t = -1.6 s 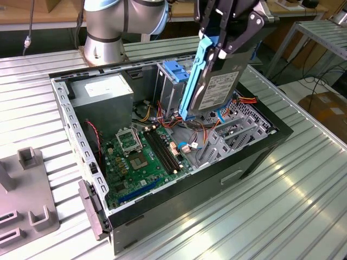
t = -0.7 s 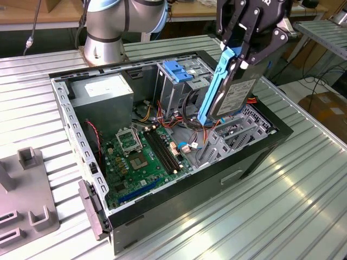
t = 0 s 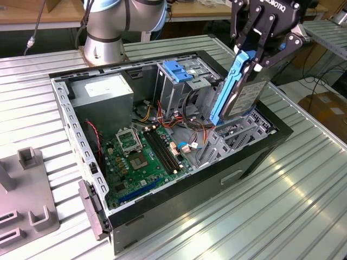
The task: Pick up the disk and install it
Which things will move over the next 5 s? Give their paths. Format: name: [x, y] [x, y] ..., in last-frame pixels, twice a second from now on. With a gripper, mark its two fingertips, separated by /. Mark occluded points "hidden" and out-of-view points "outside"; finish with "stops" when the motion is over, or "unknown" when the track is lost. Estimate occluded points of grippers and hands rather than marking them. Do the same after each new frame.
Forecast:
hard disk in blue caddy: [248, 86] [254, 91] [256, 95] [255, 97] [254, 98] [252, 100] [252, 101] [251, 102] [250, 104] [248, 106] [246, 109]
gripper: [239, 69]/[250, 78] [249, 74]/[259, 84] [248, 78]/[258, 87] [247, 80]/[257, 89] [245, 82]/[255, 91] [244, 83]/[254, 92] [244, 84]/[254, 94] [243, 86]/[253, 95] [242, 88]/[252, 97] [241, 90]/[250, 99] [239, 94]/[248, 103]

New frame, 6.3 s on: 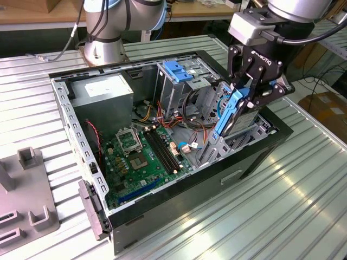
hard disk in blue caddy: [242, 116] [240, 119] [238, 122] [235, 126] [235, 126] [235, 127] [235, 127] [234, 127] [234, 128] [233, 129] [227, 139]
gripper: [235, 101]/[243, 110] [233, 104]/[242, 114] [230, 110]/[239, 119] [228, 113]/[236, 122] [228, 115]/[235, 124] [227, 115]/[235, 124] [227, 115]/[235, 124] [227, 115]/[235, 124] [226, 117]/[234, 126] stops

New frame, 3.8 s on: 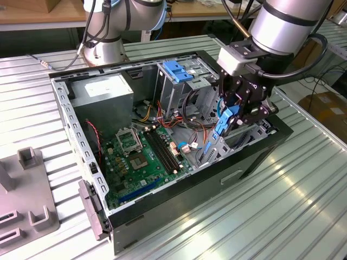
hard disk in blue caddy: [234, 128] [234, 129] [230, 134] [227, 139] stops
gripper: [227, 116]/[235, 125] [226, 118]/[234, 127] [226, 118]/[234, 127] [224, 116]/[236, 129] [226, 118]/[234, 127] [232, 121]/[233, 122] [234, 121]/[234, 121] [234, 121]/[234, 121] [234, 121]/[234, 121] [237, 120]/[237, 120] [242, 117]/[243, 117]

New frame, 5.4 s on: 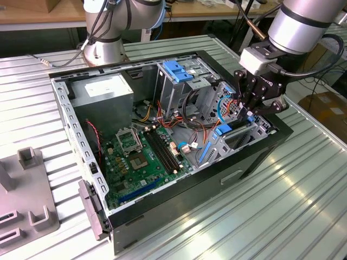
gripper: [244, 116]/[244, 116] [247, 114]/[247, 114] [249, 111]/[249, 111] [250, 109]/[250, 109] [252, 109]/[252, 109] [254, 108]/[255, 108] [256, 107]/[256, 107] [258, 105]/[258, 105] [259, 104]/[259, 104] [260, 104]/[260, 104] [261, 103]/[261, 103]

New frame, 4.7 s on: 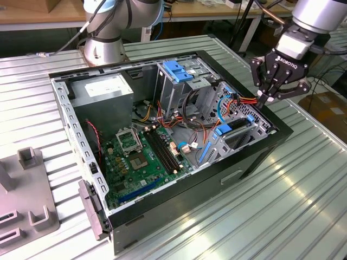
gripper: [261, 104]/[261, 104] [262, 102]/[262, 102] [262, 100]/[263, 100] [263, 100]/[263, 100] [260, 98]/[266, 101] [257, 96]/[266, 99] stops

